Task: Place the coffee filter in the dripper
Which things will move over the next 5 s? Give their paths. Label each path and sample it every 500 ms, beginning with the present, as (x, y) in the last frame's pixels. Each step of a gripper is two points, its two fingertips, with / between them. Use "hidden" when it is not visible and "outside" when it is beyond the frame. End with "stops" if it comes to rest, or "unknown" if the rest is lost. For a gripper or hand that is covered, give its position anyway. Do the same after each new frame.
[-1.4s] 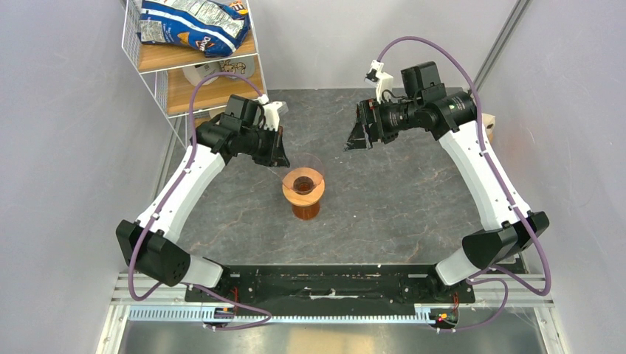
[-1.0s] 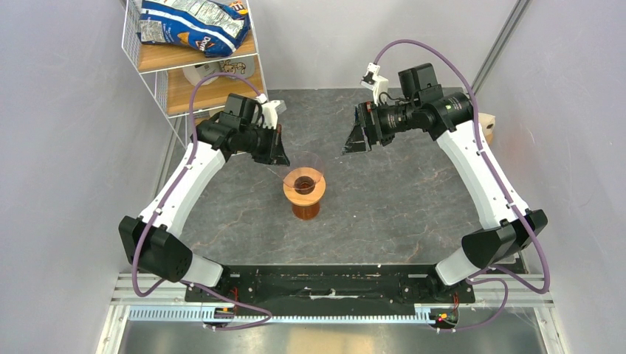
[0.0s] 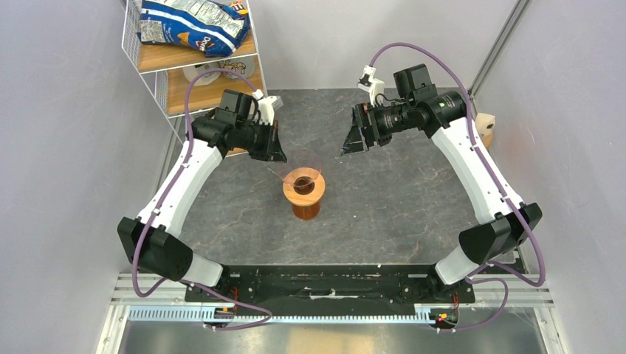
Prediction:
robot's left gripper: (286, 160)/(286, 160) (287, 161)/(287, 161) (286, 163)/(286, 163) (287, 165)/(289, 165) (268, 153)/(278, 153) (278, 165)/(284, 164) (280, 166)/(284, 165) (281, 167)/(285, 166) (284, 167)/(285, 166) stops
robot's right gripper: (340, 152)/(355, 146) (340, 154)/(355, 148) (340, 154)/(354, 149) (339, 154)/(354, 150) (335, 159)/(348, 158) (323, 170)/(331, 171) (322, 172)/(327, 173) (319, 172)/(324, 173) stops

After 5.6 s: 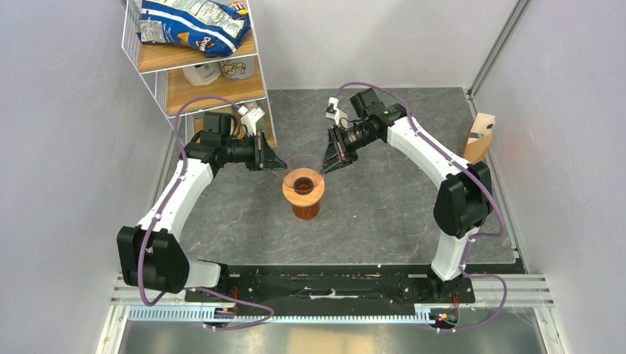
robot's left gripper: (286, 167)/(286, 167) (286, 168)/(286, 168) (286, 169)/(286, 169) (287, 169)/(287, 169) (286, 168)/(287, 167) (284, 172)/(289, 172) (270, 159)/(285, 159) (255, 152)/(272, 157) (259, 155)/(275, 158) stops
robot's right gripper: (321, 172)/(322, 173) (320, 173)/(321, 173) (320, 174)/(321, 174) (320, 175)/(321, 175) (318, 177)/(321, 177) (315, 180)/(323, 180) (320, 171)/(335, 169) (399, 144)/(420, 140) (467, 164)/(481, 168) stops

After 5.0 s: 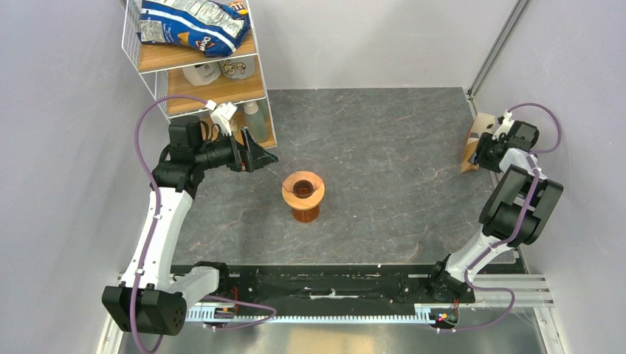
brown paper coffee filter: (477, 149) (477, 149) (443, 149) (409, 149) (375, 172) (361, 188) (361, 180) (364, 162) (367, 145) (364, 142) (344, 132)
robot's left gripper: (262, 156)/(277, 158) (262, 156)/(277, 158) (262, 156)/(277, 158) (261, 144)/(275, 154) (303, 173)/(306, 205) (337, 182)/(335, 215) (332, 164)/(340, 194) (325, 151)/(334, 184) (364, 168)/(363, 189) (363, 151)/(364, 153) (331, 138)/(331, 138)
robot's right gripper: (470, 161)/(482, 165) (472, 160)/(475, 161) (478, 155)/(478, 155) (451, 138)/(451, 138) (383, 183)/(383, 183) (371, 191)/(371, 191) (371, 182)/(371, 182) (371, 149)/(371, 149) (366, 147)/(366, 147) (365, 148)/(365, 148) (381, 111)/(394, 125)

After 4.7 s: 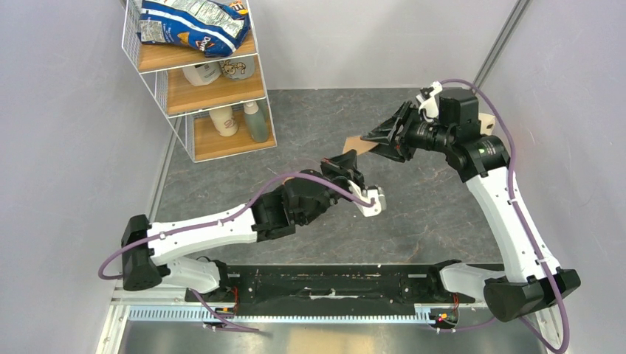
brown paper coffee filter: (360, 146) (331, 120) (331, 118) (333, 129) (338, 169) (342, 225) (332, 234) (329, 234) (330, 237) (329, 238) (327, 232)
robot's left gripper: (356, 151)/(356, 151) (304, 125)/(304, 125) (303, 130)/(303, 130) (308, 136)/(308, 136) (287, 170)/(297, 201) (301, 190)/(299, 224) (315, 220)/(312, 238) (319, 221)/(315, 244) (324, 219)/(319, 242) (325, 220)/(322, 237) (324, 215)/(323, 229)
robot's right gripper: (363, 136)/(370, 147) (395, 148)/(410, 128) (353, 149)/(360, 128) (338, 141)/(338, 139) (357, 175)/(357, 175) (351, 219)/(351, 219) (344, 226)/(344, 226) (342, 228)/(342, 228) stops

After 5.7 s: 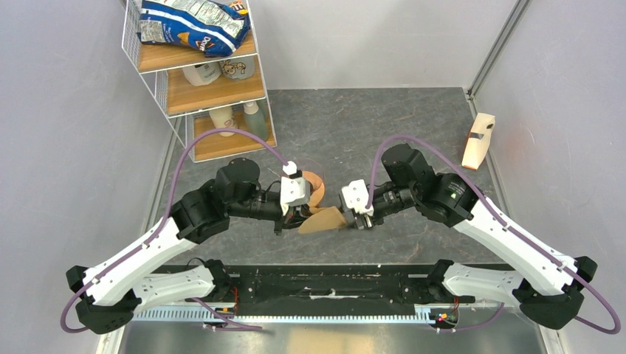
brown paper coffee filter: (324, 220) (323, 202) (323, 193) (321, 182) (316, 140) (317, 135) (316, 132) (318, 132) (316, 137) (322, 132) (341, 130)
robot's left gripper: (322, 220)/(322, 220) (323, 200)/(323, 200) (325, 195)/(325, 195) (316, 178)/(316, 178) (315, 142)/(315, 142) (319, 142)/(319, 142) (321, 140)/(321, 140) (321, 140)/(321, 140) (318, 138)/(318, 138) (320, 135)/(320, 135) (315, 136)/(331, 140)
robot's right gripper: (339, 230)/(334, 215) (337, 215)/(335, 180) (331, 200)/(331, 178) (330, 201)/(337, 166) (314, 161)/(336, 135) (312, 155)/(334, 131) (319, 147)/(337, 130) (324, 140)/(344, 124) (326, 134)/(348, 123) (333, 134)/(348, 127) (341, 131)/(341, 131)

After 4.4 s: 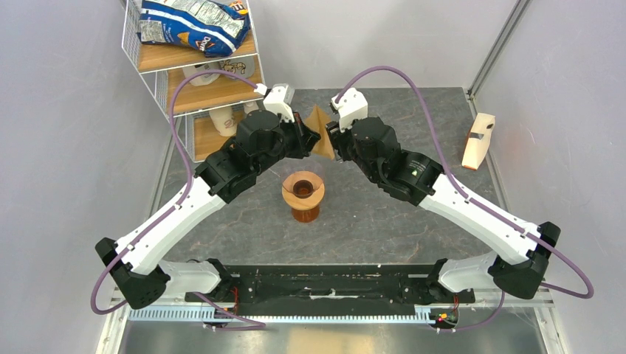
brown paper coffee filter: (320, 132) (339, 130) (340, 142) (331, 169) (331, 171) (331, 172) (334, 174) (338, 180) (340, 183) (342, 194) (345, 203)
robot's left gripper: (319, 135)/(319, 135) (315, 136)/(331, 140) (288, 140)/(302, 164) (304, 153)/(308, 179) (314, 165)/(315, 179) (313, 164)/(315, 180) (305, 164)/(309, 178) (314, 175)/(315, 181) (319, 182)/(319, 182) (323, 192)/(323, 192) (326, 202)/(326, 202)
robot's right gripper: (333, 134)/(348, 127) (341, 131)/(341, 131) (344, 149)/(344, 149) (336, 179)/(336, 179) (334, 180)/(334, 180) (334, 180)/(334, 180) (339, 180)/(339, 180) (342, 187)/(342, 187) (343, 189)/(343, 189) (346, 201)/(347, 176) (350, 210)/(348, 178)

